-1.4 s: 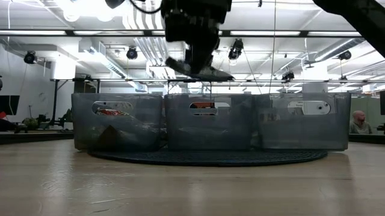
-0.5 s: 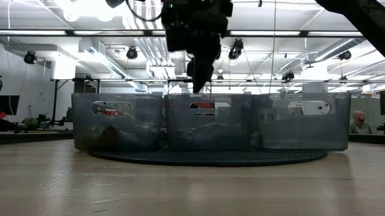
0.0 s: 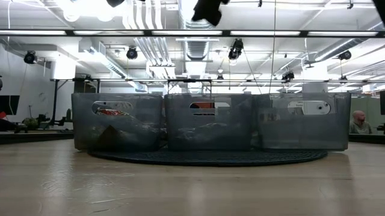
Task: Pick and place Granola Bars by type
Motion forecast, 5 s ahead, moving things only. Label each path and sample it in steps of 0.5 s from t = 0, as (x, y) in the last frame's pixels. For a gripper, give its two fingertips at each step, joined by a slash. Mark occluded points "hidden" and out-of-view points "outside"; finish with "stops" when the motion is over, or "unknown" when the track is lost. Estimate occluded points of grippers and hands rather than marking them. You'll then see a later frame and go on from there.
robot's left gripper: outside outside (165, 7)/(165, 7) (182, 24)/(182, 21) (186, 58)/(189, 53) (192, 89)/(194, 90) (194, 109)/(196, 109) (193, 112)/(196, 112) (191, 125)/(192, 125) (189, 133)/(191, 134) (187, 136)/(189, 137)
robot's right gripper: (194, 13)/(193, 21) outside (236, 9)/(236, 9) (238, 7)/(238, 7) stops

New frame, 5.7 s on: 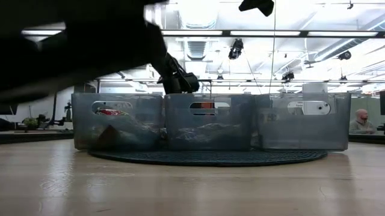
blue-wrapped granola bar: hidden (203, 109) (213, 62) (206, 85) (202, 108) (201, 129) (201, 137) stops
robot's left gripper: (186, 134)/(186, 134) (189, 104)/(190, 103) (199, 65)/(199, 63) (183, 82)/(183, 79) (187, 99)/(188, 96) (186, 99)/(188, 93) (198, 39)/(198, 39) outside outside outside outside
robot's right gripper: (239, 9)/(239, 9) (239, 9)/(239, 9) (239, 9)/(239, 9) (239, 9)/(239, 9) (239, 9)/(239, 9) (239, 9)/(239, 9) (239, 9)/(239, 9) (232, 2)/(232, 2) (229, 10)/(229, 10) (215, 46)/(219, 53) (208, 74)/(213, 81)

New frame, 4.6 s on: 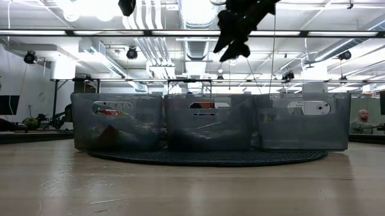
black and orange granola bar: hidden hidden hidden hidden hidden hidden hidden hidden (227, 107) (241, 86) (255, 65)
robot's right gripper: (214, 52)/(219, 60) (207, 82)/(212, 88) (213, 109)/(217, 112) (217, 122)/(217, 124) (219, 134)/(218, 136) (214, 138)/(215, 139) (217, 142)/(218, 142) (225, 131)/(226, 131) (234, 106)/(234, 107) (235, 73)/(235, 75) (259, 57)/(258, 60)

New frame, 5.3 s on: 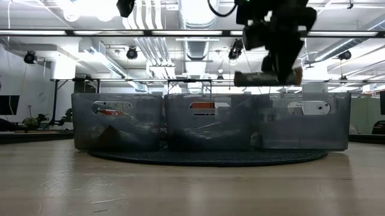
black and orange granola bar: (268, 79) (285, 135) (286, 140) stops
robot's left gripper: outside outside outside (162, 14)/(163, 11) (174, 49)/(178, 43) (177, 90)/(179, 89) (173, 117)/(170, 116) (177, 124)/(174, 124) (177, 132)/(174, 131) stops
robot's right gripper: (280, 82)/(279, 85) (295, 101)/(292, 106) (245, 58)/(244, 65) (233, 29)/(234, 36) (248, 22)/(249, 30) (258, 33)/(259, 40) stops

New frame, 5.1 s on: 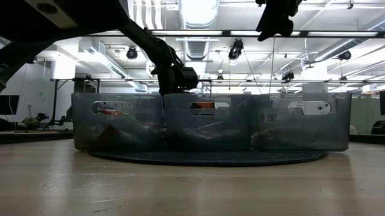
yellow-wrapped granola bar: hidden hidden hidden (231, 70) (262, 45) (279, 57) (283, 96) (291, 131) stops
robot's left gripper: (176, 133)/(176, 133) (174, 131)/(173, 131) (186, 105)/(186, 105) (212, 77)/(212, 77) (246, 45)/(245, 44) (256, 64)/(257, 63) (252, 89)/(253, 87) (253, 78)/(254, 74) (229, 64)/(229, 64) (205, 82)/(205, 82) (201, 43)/(201, 43)
robot's right gripper: (257, 32)/(258, 40) (257, 32)/(258, 40) (256, 30)/(257, 37) (277, 4)/(277, 4) (305, 1)/(305, 2) (305, 2)/(304, 3) (305, 2)/(305, 3) (305, 3)/(304, 3) (304, 3)/(304, 3) (300, 1)/(300, 1) (272, 24)/(272, 24)

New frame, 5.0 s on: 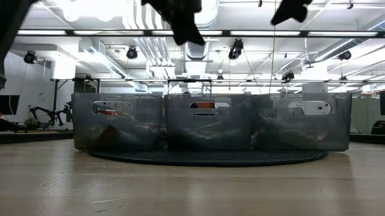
robot's left gripper: (201, 43)/(201, 43) (172, 20)/(172, 20) (164, 14)/(164, 14) stops
robot's right gripper: (272, 24)/(272, 24) (241, 35)/(241, 38) (210, 50)/(212, 59) (198, 83)/(199, 90) (194, 106)/(193, 112) (194, 110)/(193, 114) (194, 119)/(194, 121) (201, 133)/(201, 134) (204, 136)/(204, 136) (208, 140)/(208, 139) (210, 139)/(210, 139)

